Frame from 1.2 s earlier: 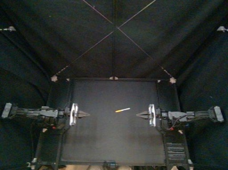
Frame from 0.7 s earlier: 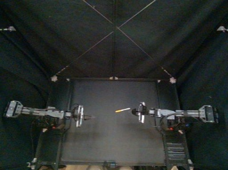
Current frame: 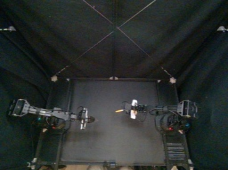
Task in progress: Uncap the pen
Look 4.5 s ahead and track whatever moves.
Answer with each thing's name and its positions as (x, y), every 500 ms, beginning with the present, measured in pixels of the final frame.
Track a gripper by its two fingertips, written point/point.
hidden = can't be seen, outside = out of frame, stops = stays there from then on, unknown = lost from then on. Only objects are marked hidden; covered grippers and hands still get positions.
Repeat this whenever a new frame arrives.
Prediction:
white pen body: (124, 110) (124, 110) (124, 109) (119, 115) (114, 116) (113, 116) (113, 116) (114, 116) (116, 116) (117, 115)
orange pen cap: (118, 111) (118, 111) (119, 108) (112, 114) (107, 115) (106, 115) (106, 116) (105, 115) (102, 114) (100, 114)
robot's left gripper: (96, 122)/(96, 122) (96, 122)/(96, 122) (96, 121)/(96, 121) (97, 116)/(97, 122) (100, 112)/(101, 120) (104, 111)/(105, 119) (105, 112)/(105, 117) (104, 113)/(104, 117) (100, 112)/(100, 115) (97, 112)/(98, 116)
robot's right gripper: (128, 115)/(129, 108) (129, 115)/(130, 108) (130, 113)/(131, 110) (124, 118)/(124, 116) (120, 120)/(120, 117) (118, 121)/(118, 118) (118, 121)/(118, 118) (118, 120)/(119, 117) (122, 120)/(122, 117) (124, 119)/(124, 116)

